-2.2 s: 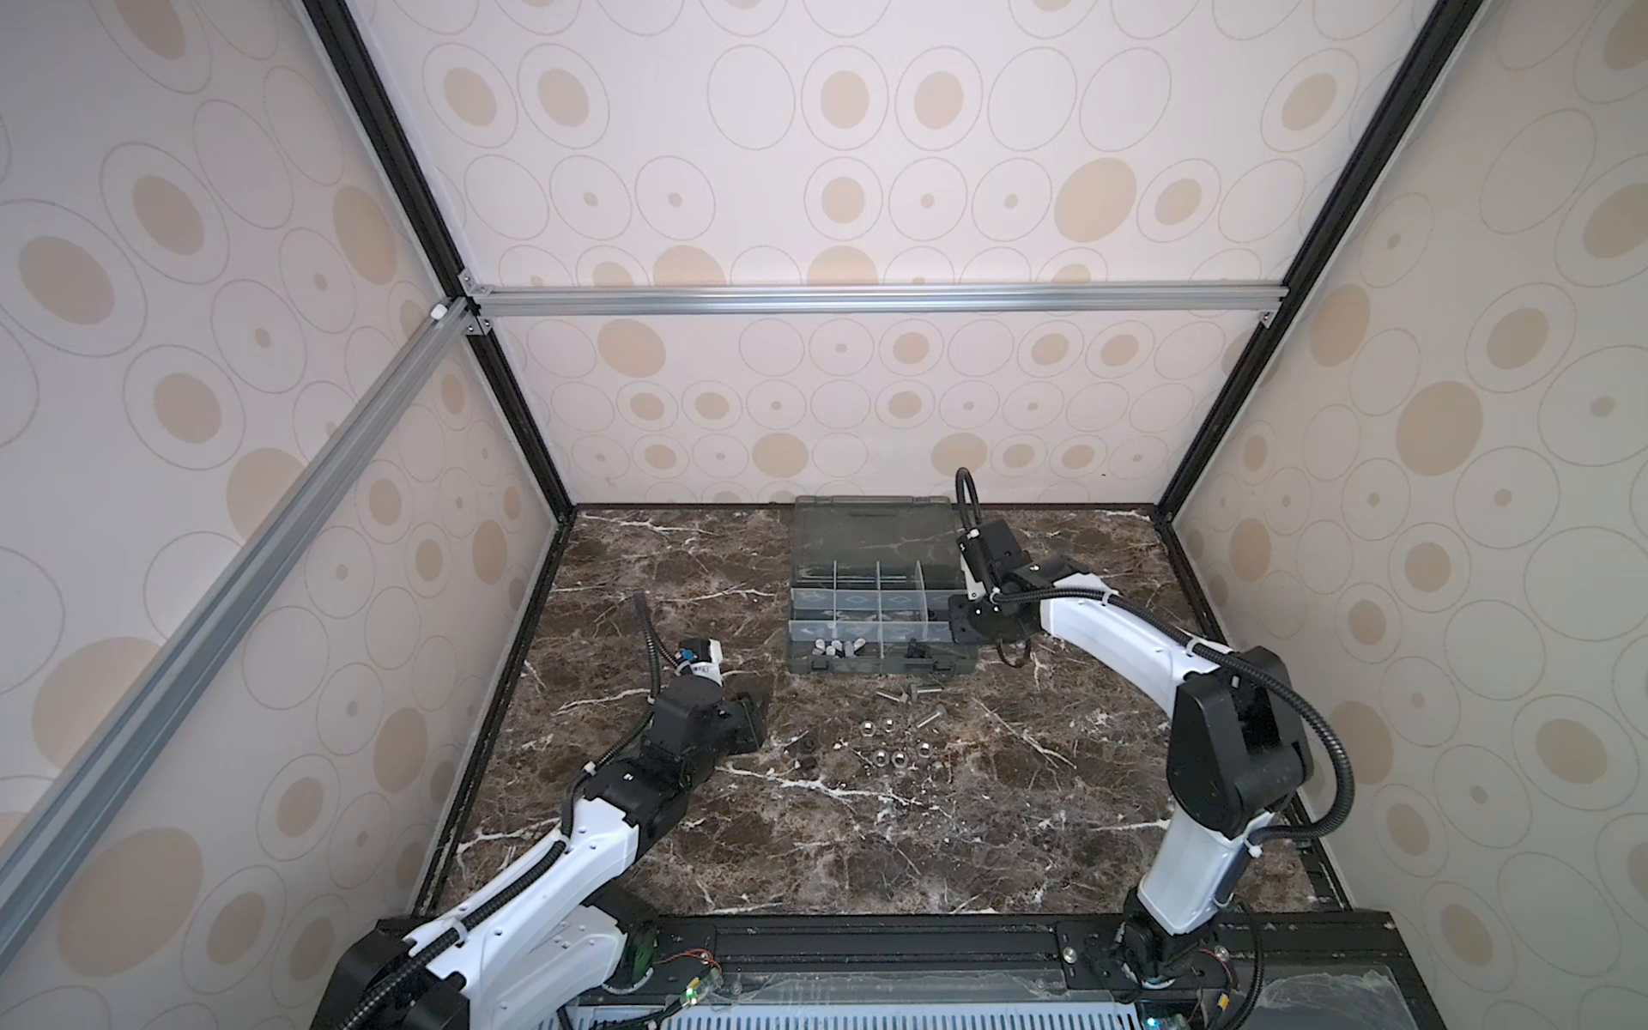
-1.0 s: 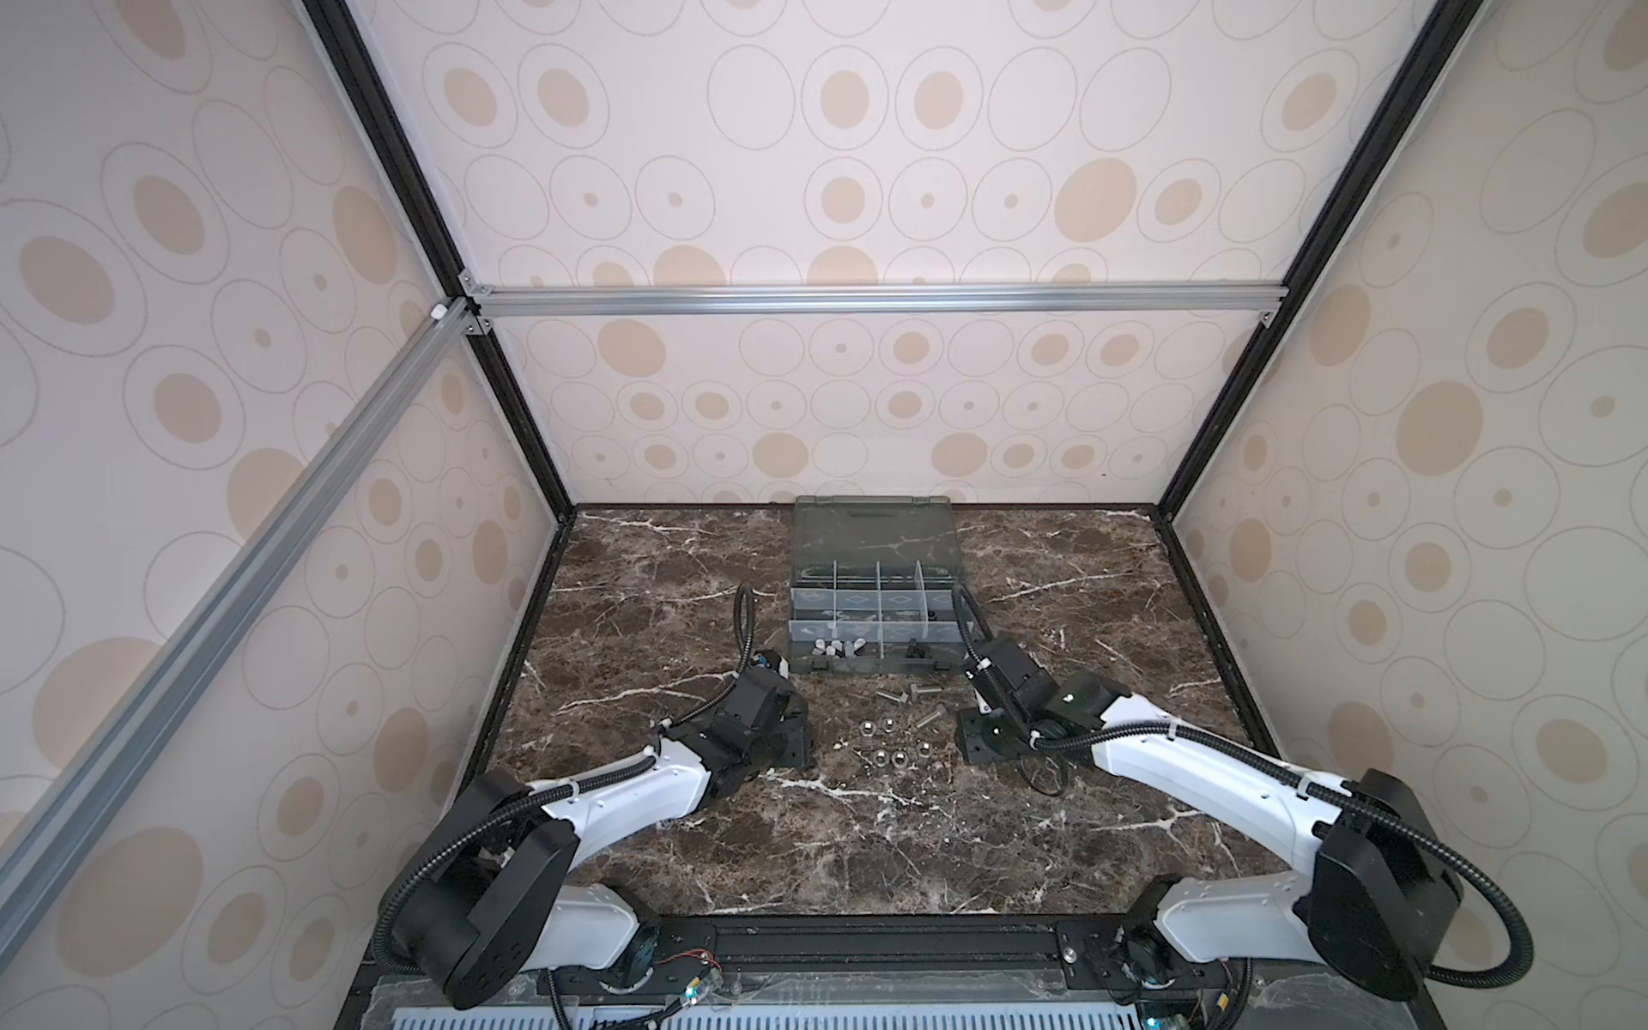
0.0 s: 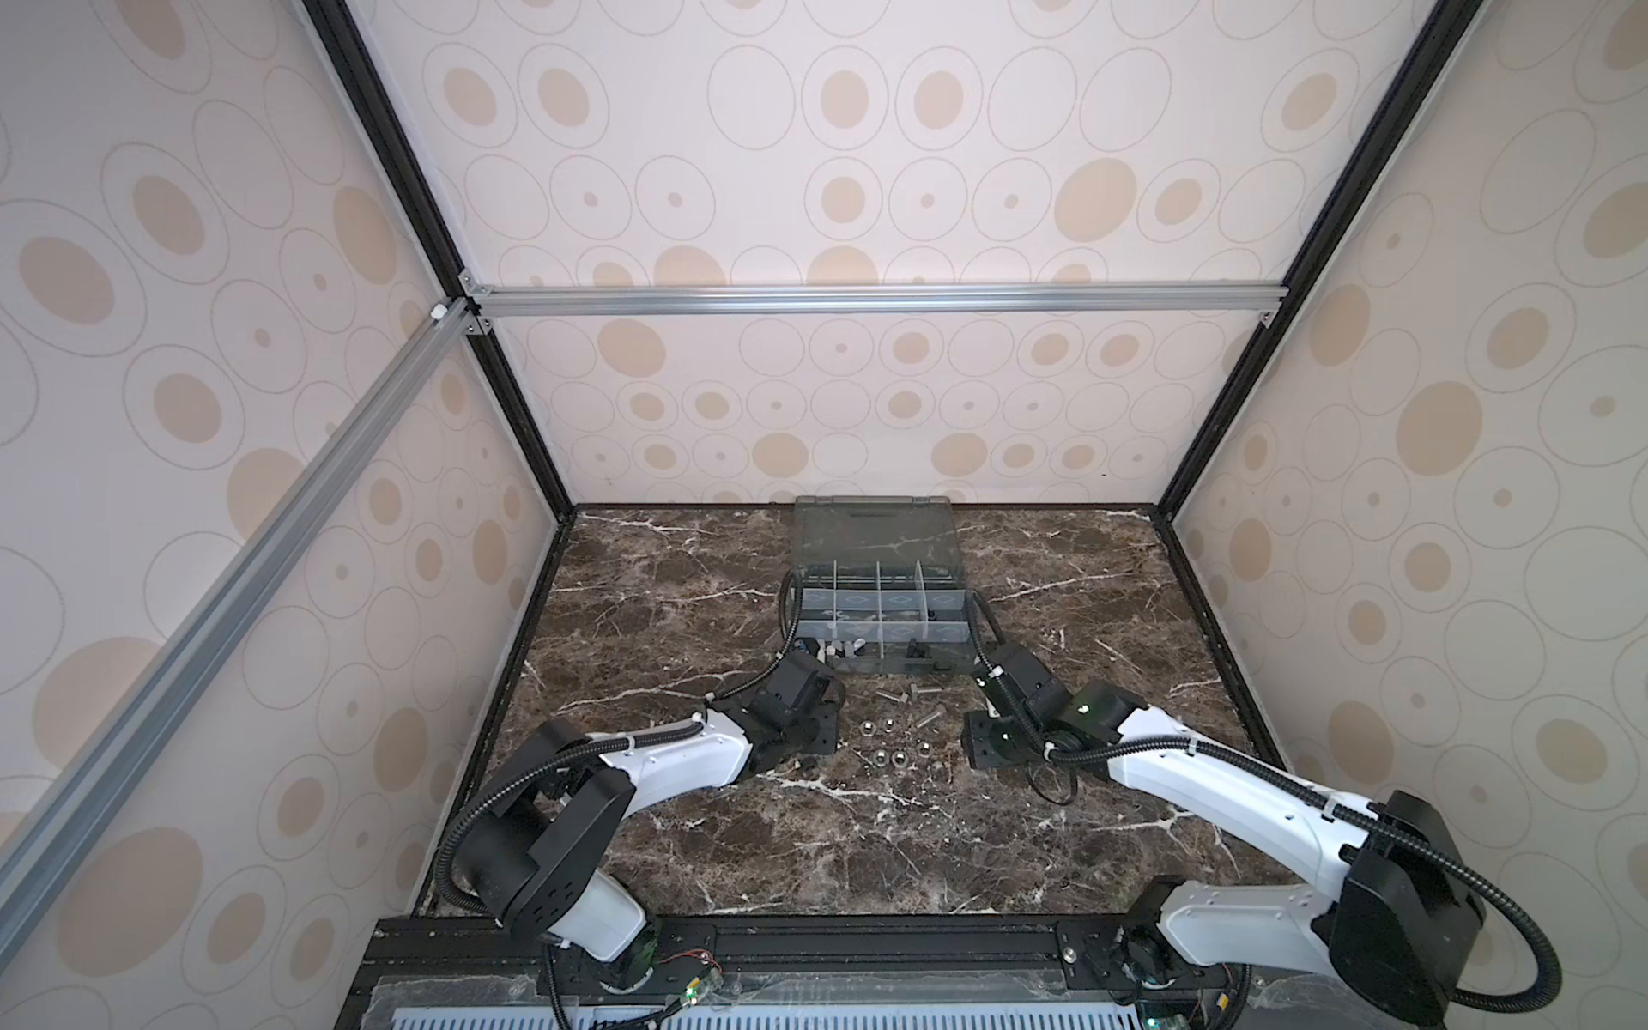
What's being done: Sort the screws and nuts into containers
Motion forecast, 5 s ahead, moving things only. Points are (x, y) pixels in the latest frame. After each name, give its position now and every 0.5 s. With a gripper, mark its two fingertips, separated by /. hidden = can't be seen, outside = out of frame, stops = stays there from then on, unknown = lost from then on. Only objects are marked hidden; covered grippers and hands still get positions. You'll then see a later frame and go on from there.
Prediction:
robot's left gripper: (816, 724)/(841, 724) (800, 728)/(827, 728) (800, 745)/(826, 746) (818, 739)/(843, 741) (812, 742)/(836, 747) (822, 745)/(834, 748) (849, 715)/(860, 718) (936, 617)/(946, 620) (944, 600)/(954, 602) (939, 595)/(958, 599) (907, 583)/(929, 587)
robot's right gripper: (966, 742)/(995, 742) (968, 746)/(997, 745) (971, 749)/(1000, 749) (974, 748)/(1004, 748) (978, 751)/(1008, 751) (980, 752)/(1010, 752) (987, 750)/(1018, 750) (999, 752)/(1030, 754) (1010, 756)/(1042, 759) (1011, 758)/(1043, 761) (998, 764)/(1030, 765)

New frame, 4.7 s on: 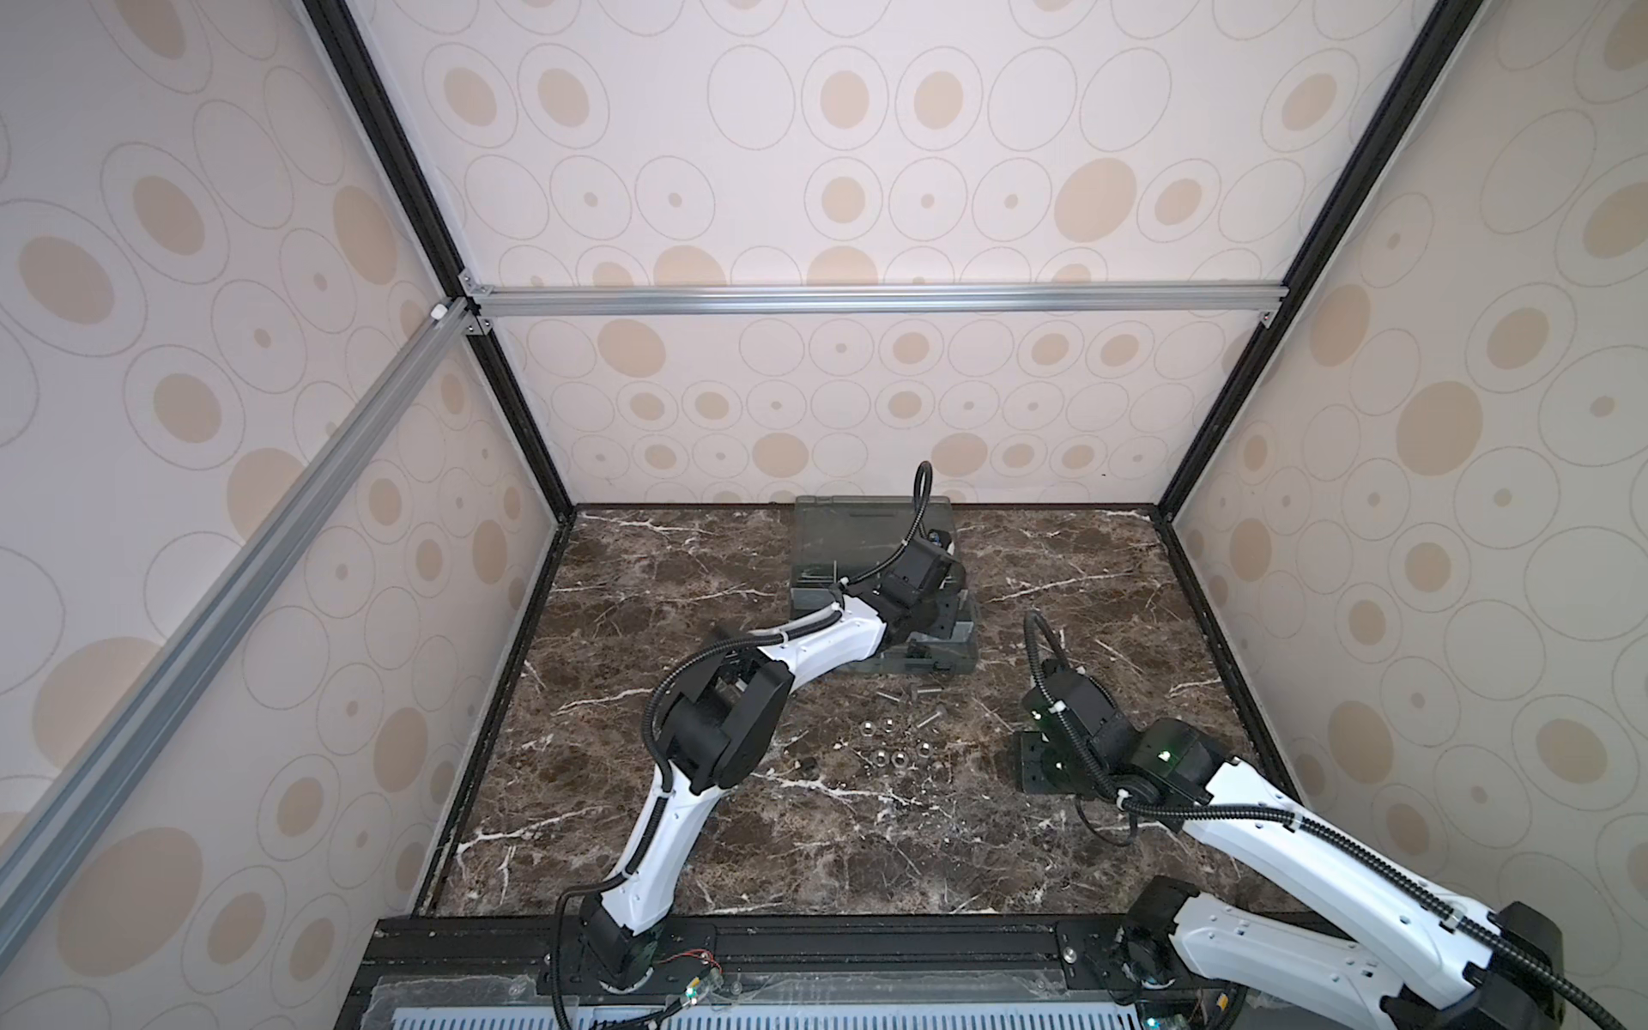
robot's left gripper: (931, 603)/(951, 607) (872, 584)/(894, 587) (787, 624)/(811, 623) (750, 660)/(774, 657) (733, 678)/(758, 674) (726, 690)/(752, 685) (723, 700)/(748, 694) (724, 700)/(749, 695) (728, 701)/(753, 696) stops
robot's right gripper: (1012, 759)/(1044, 761) (978, 767)/(1009, 765) (913, 775)/(943, 768) (849, 782)/(878, 773) (813, 774)/(841, 766) (802, 770)/(827, 763) (803, 770)/(819, 765) (806, 767)/(817, 764) (858, 676)/(868, 674) (934, 596)/(944, 596) (936, 605)/(946, 606)

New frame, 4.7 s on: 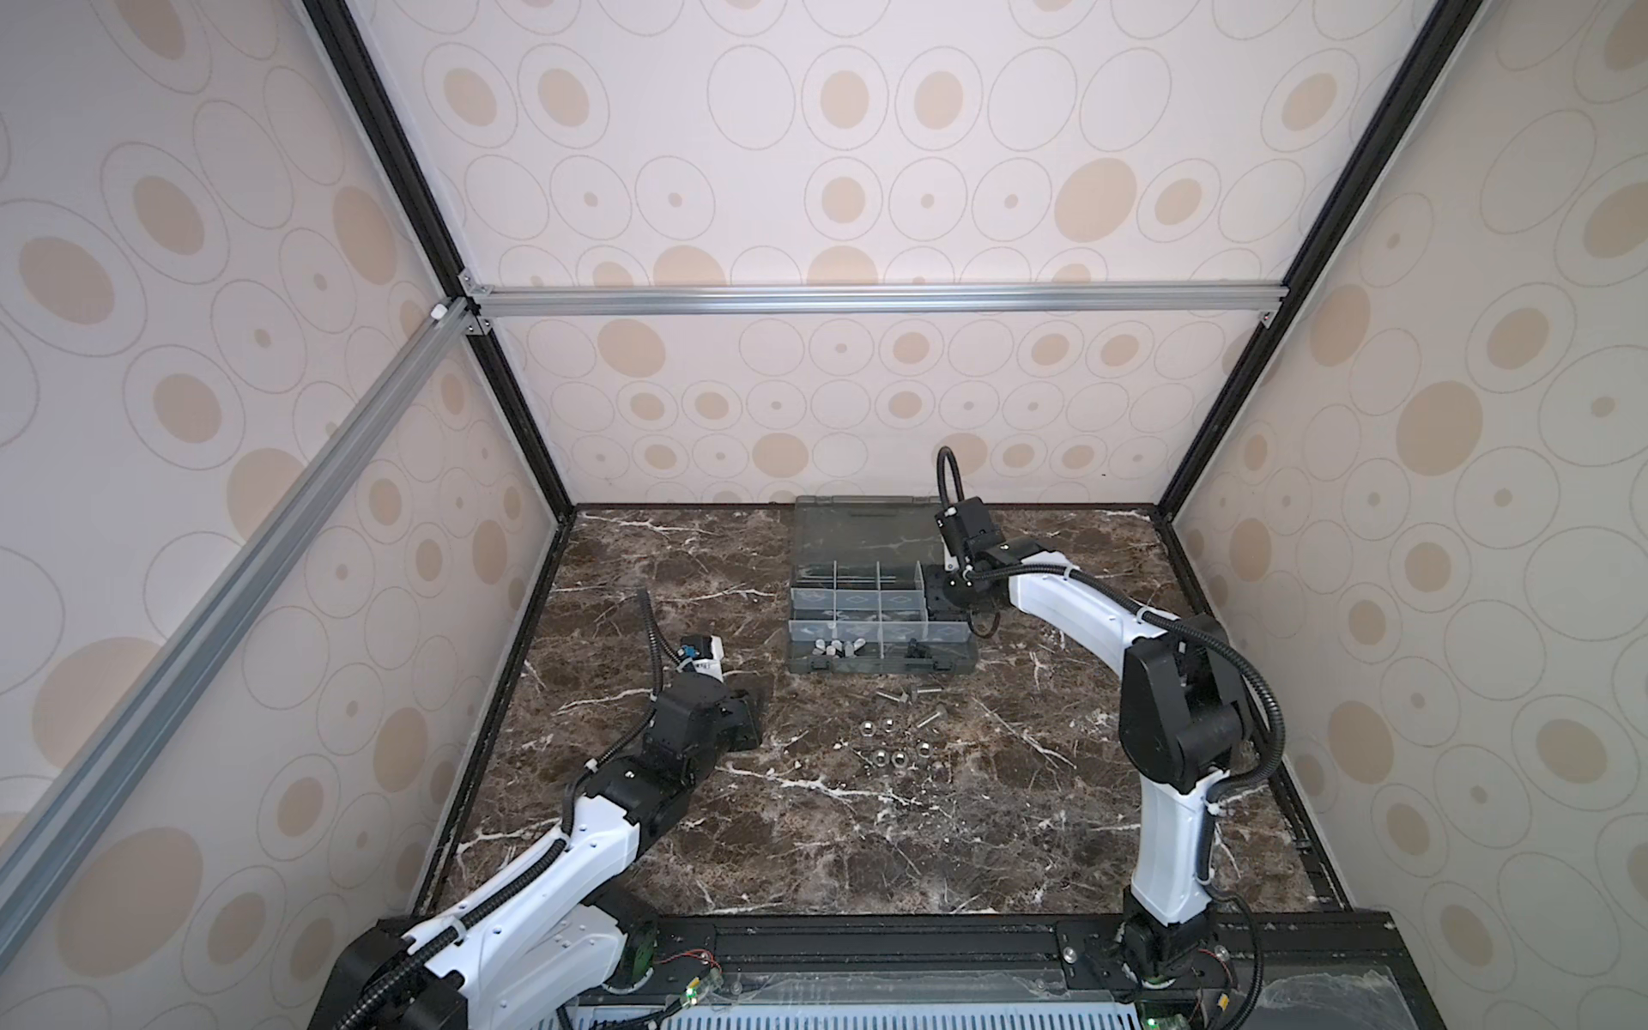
robot's left gripper: (739, 699)/(763, 693) (742, 699)/(765, 693) (742, 699)/(765, 693) (745, 700)/(768, 694) (755, 705)/(776, 701) (783, 722)/(804, 720) (818, 739)/(840, 740) (847, 727)/(870, 732) (857, 723)/(882, 730) stops
robot's right gripper: (935, 600)/(945, 601) (932, 602)/(951, 604) (932, 605)/(954, 607) (954, 625)/(979, 628) (960, 673)/(986, 674) (973, 705)/(1000, 706) (981, 730)/(1010, 731) (989, 738)/(1018, 740) (996, 743)/(1025, 746) stops

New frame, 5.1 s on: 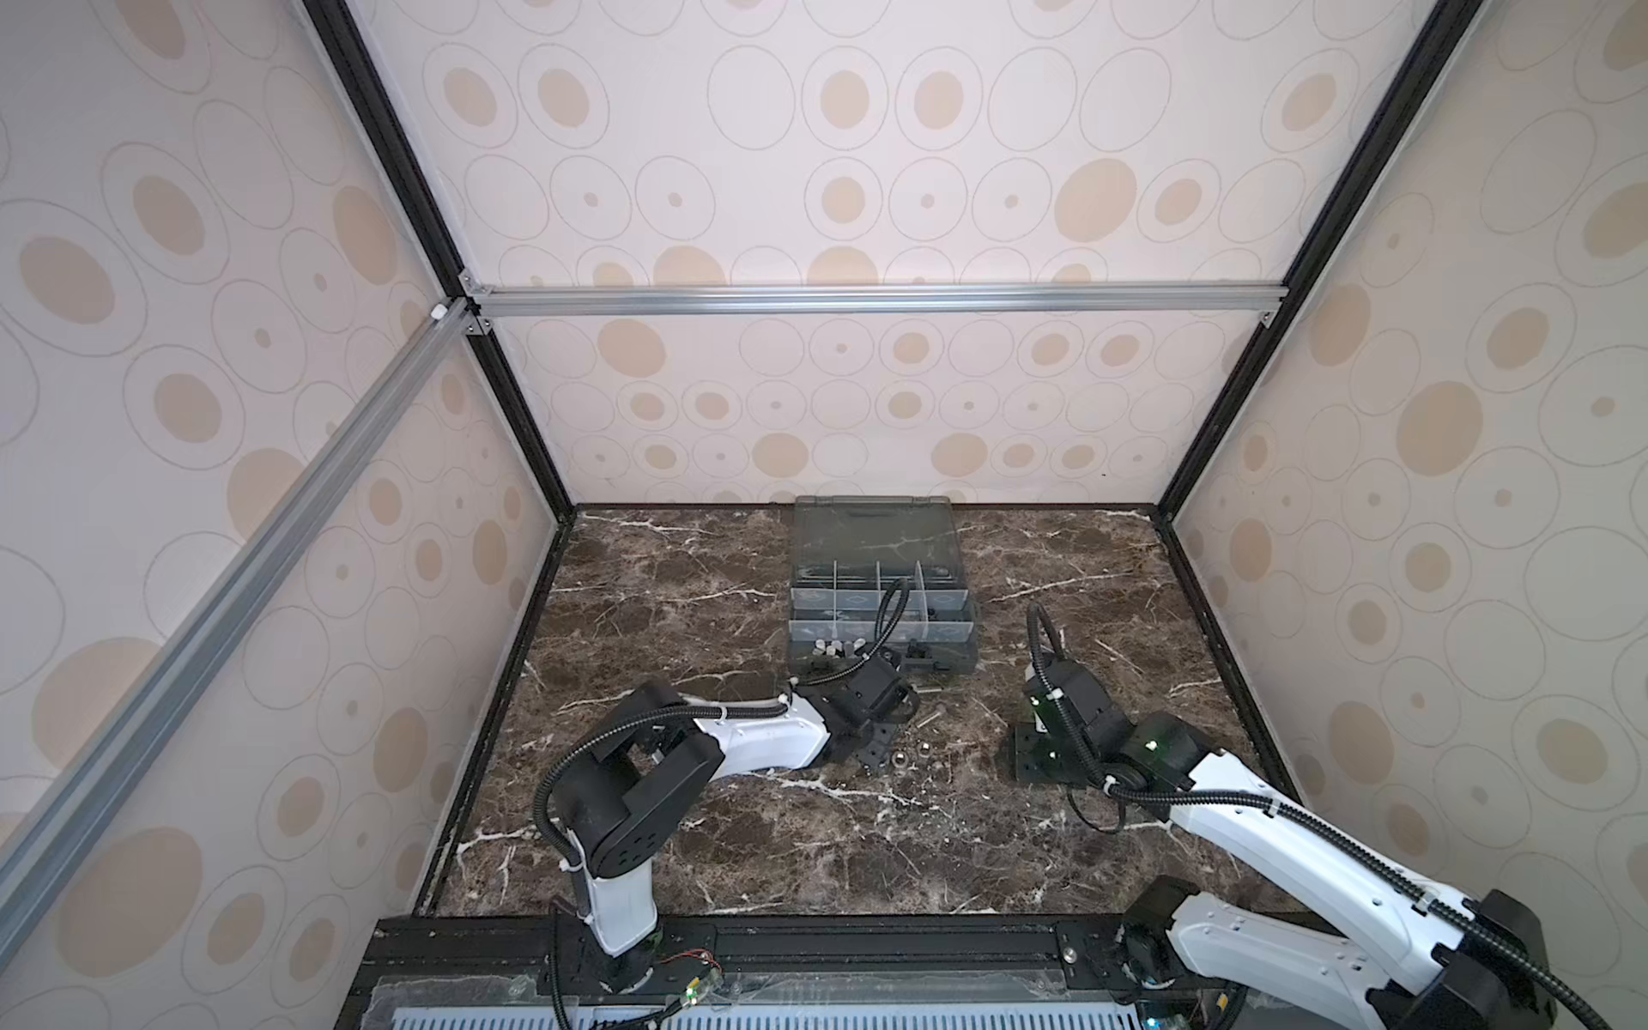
robot's left gripper: (859, 724)/(881, 734) (862, 726)/(878, 733) (865, 726)/(876, 732) (886, 672)/(898, 677) (901, 591)/(913, 593) (897, 594)/(914, 597) (891, 594)/(911, 597) (861, 597)/(884, 600) (819, 634)/(844, 636) (784, 672)/(810, 672) (775, 687)/(801, 686)
robot's right gripper: (1005, 750)/(1034, 753) (1007, 752)/(1037, 755) (1009, 753)/(1039, 757) (1013, 753)/(1043, 757) (1019, 754)/(1049, 760) (1026, 760)/(1057, 766) (1028, 759)/(1059, 765) (1006, 753)/(1036, 756) (951, 744)/(980, 743) (906, 734)/(932, 727) (887, 739)/(910, 726)

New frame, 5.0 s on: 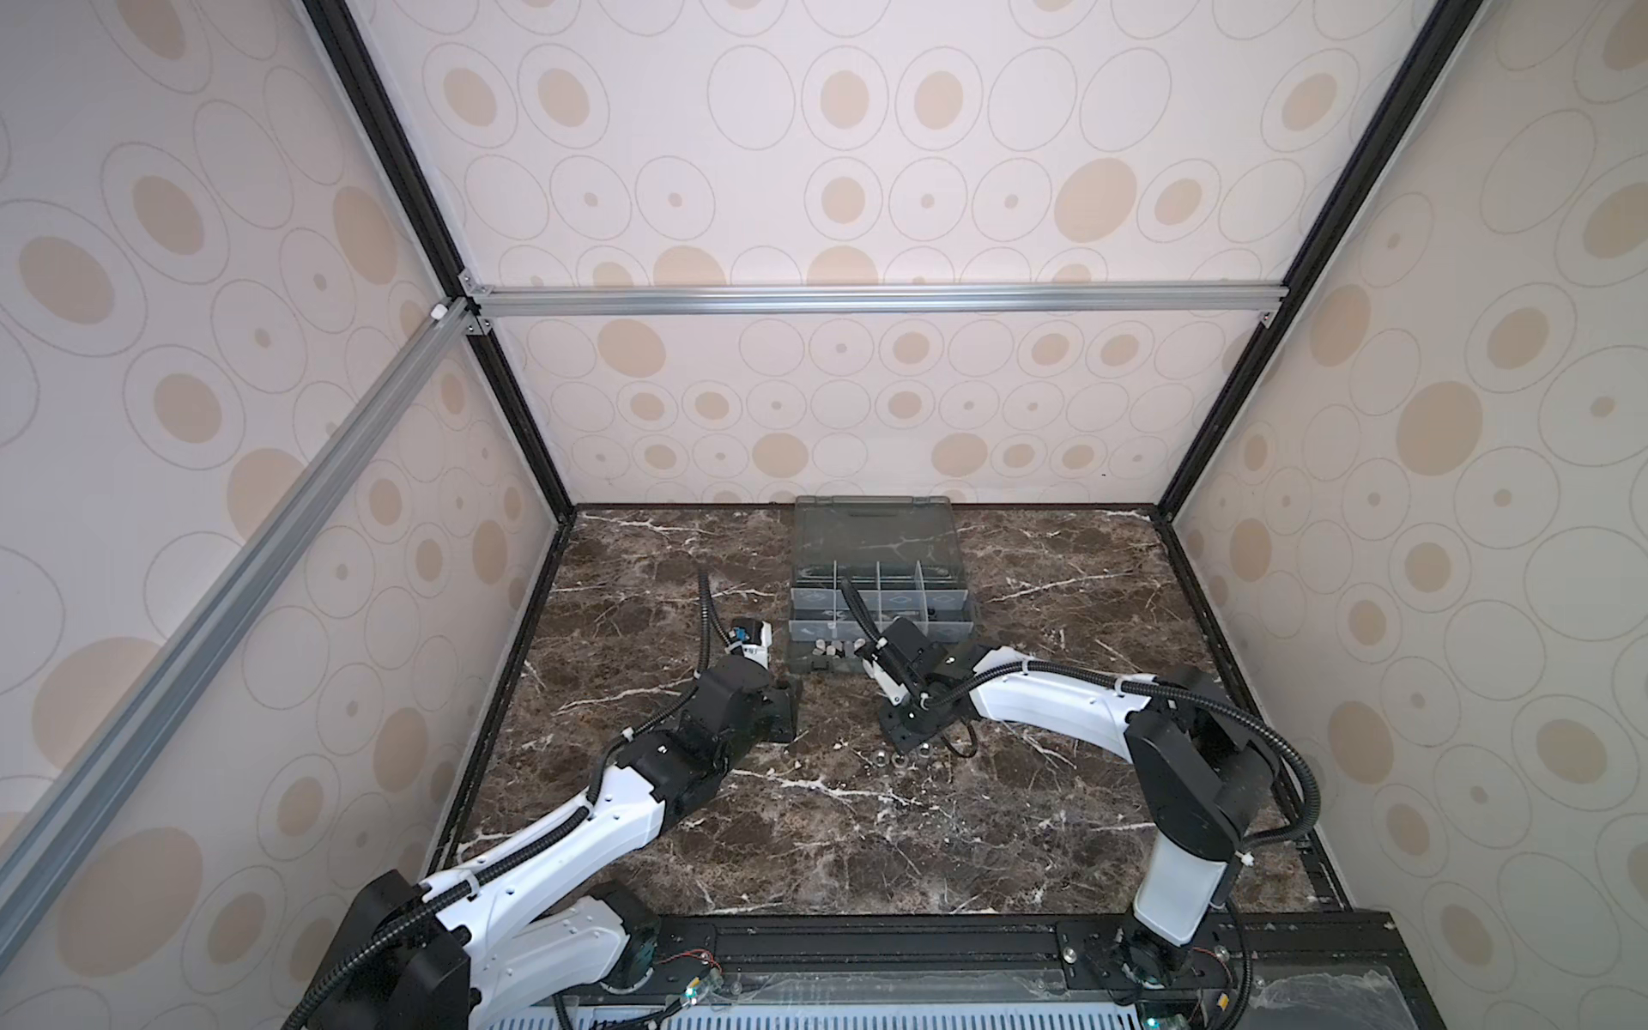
robot's right gripper: (888, 739)/(911, 726) (884, 736)/(906, 722) (884, 731)/(901, 720) (884, 730)/(896, 722) (885, 728)/(895, 723) (886, 723)/(894, 718) (892, 639)/(901, 636) (893, 610)/(902, 608) (897, 609)/(907, 608) (894, 609)/(914, 607) (914, 632)/(935, 631)

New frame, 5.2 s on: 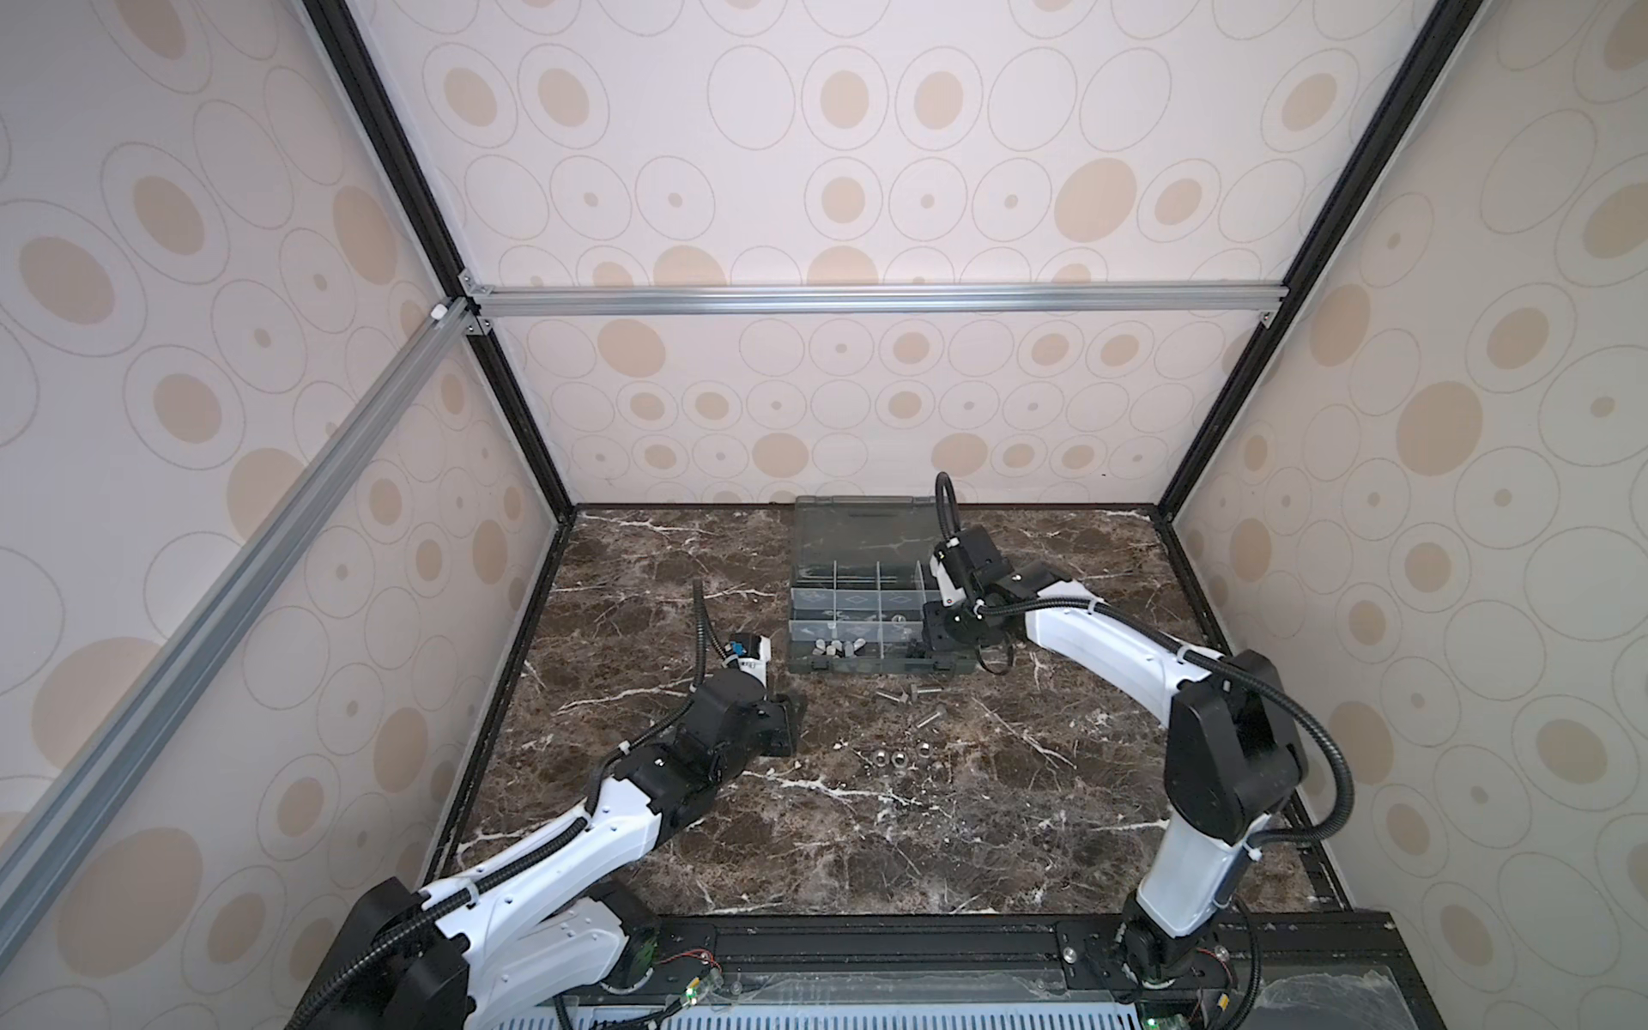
robot's left gripper: (781, 703)/(806, 701) (788, 710)/(813, 710) (822, 730)/(847, 734) (859, 751)/(884, 760) (871, 755)/(895, 765) (871, 753)/(893, 761) (869, 758)/(890, 767) (868, 754)/(887, 762) (875, 752)/(888, 757) (880, 718)/(893, 723) (900, 604)/(912, 607)
robot's right gripper: (925, 638)/(948, 637) (951, 696)/(976, 693) (980, 726)/(1006, 725) (987, 729)/(1014, 729) (993, 737)/(1020, 737) (994, 738)/(1022, 738) (995, 738)/(1023, 738) (996, 738)/(1024, 739) (1000, 740)/(1028, 741) (1006, 740)/(1034, 741) (1015, 742)/(1044, 744)

